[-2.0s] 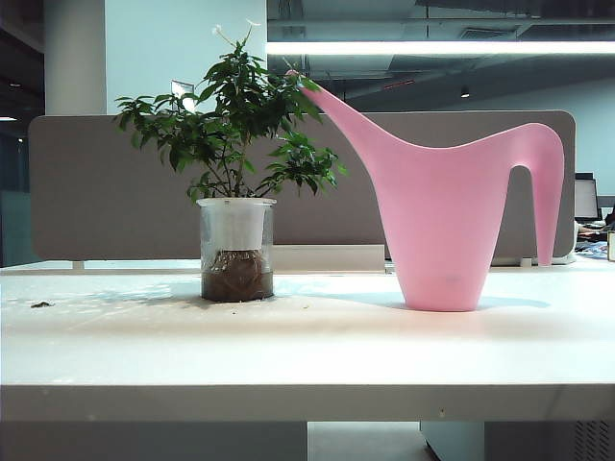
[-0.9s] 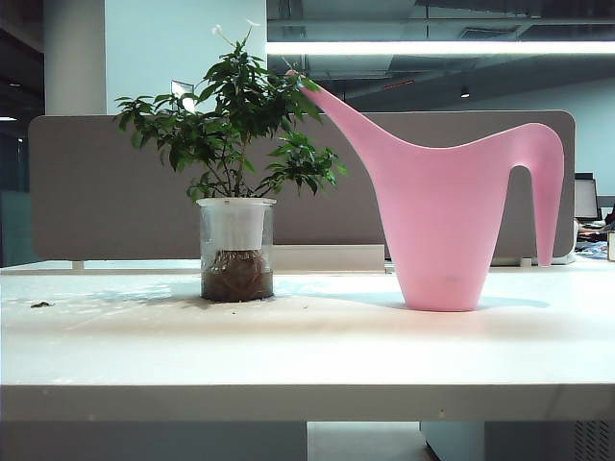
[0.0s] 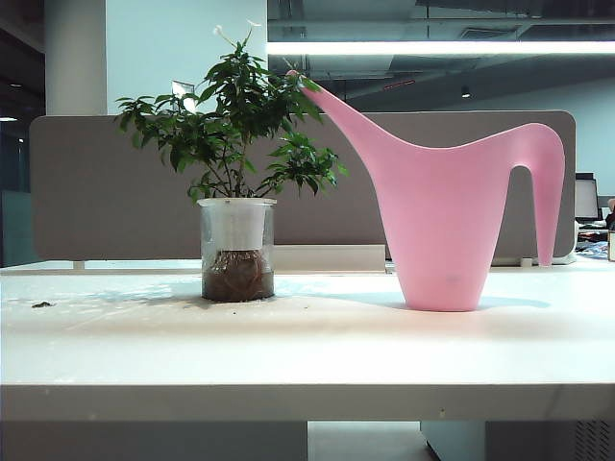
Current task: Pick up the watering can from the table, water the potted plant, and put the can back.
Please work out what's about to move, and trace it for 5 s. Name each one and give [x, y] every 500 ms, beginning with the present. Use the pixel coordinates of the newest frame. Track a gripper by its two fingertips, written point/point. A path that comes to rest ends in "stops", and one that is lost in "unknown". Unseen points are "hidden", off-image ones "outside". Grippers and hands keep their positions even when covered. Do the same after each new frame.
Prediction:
pink watering can: [445, 196] [445, 196] [445, 196] [445, 196] [445, 196] [445, 196] [445, 196] [445, 141] [444, 27] [447, 2] [440, 4]
robot's right gripper: outside outside outside outside outside [582, 110]/outside [538, 179]/[584, 174] [514, 192]/[551, 187] outside outside outside

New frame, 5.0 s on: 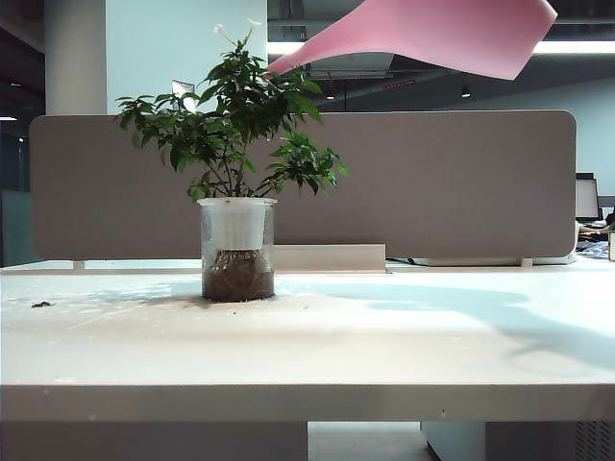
pink watering can: [440, 4] [443, 3] [449, 1] [450, 0] [435, 8] [470, 60] [499, 131] [492, 176] [480, 184] [474, 186] [472, 192]
robot's right gripper: outside outside outside outside outside [545, 1]/outside [595, 125]/outside [582, 175]/[602, 176] [565, 198]/[584, 199] [562, 193]/[581, 192] [552, 206]/[592, 201]

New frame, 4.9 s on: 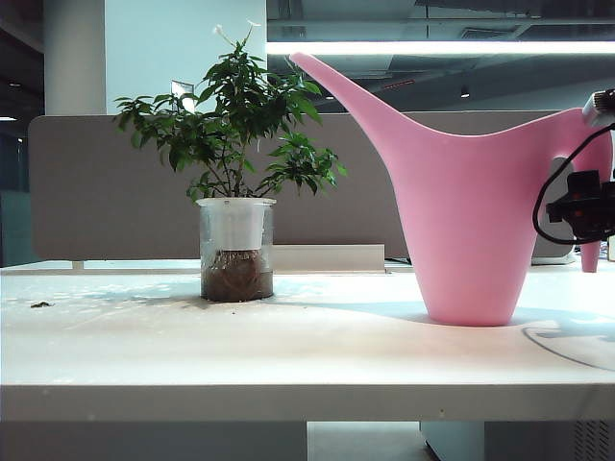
robot's right gripper: [555, 207]/[589, 202] [558, 227]/[611, 220] [582, 159]/outside [576, 108]/outside outside outside outside outside stops

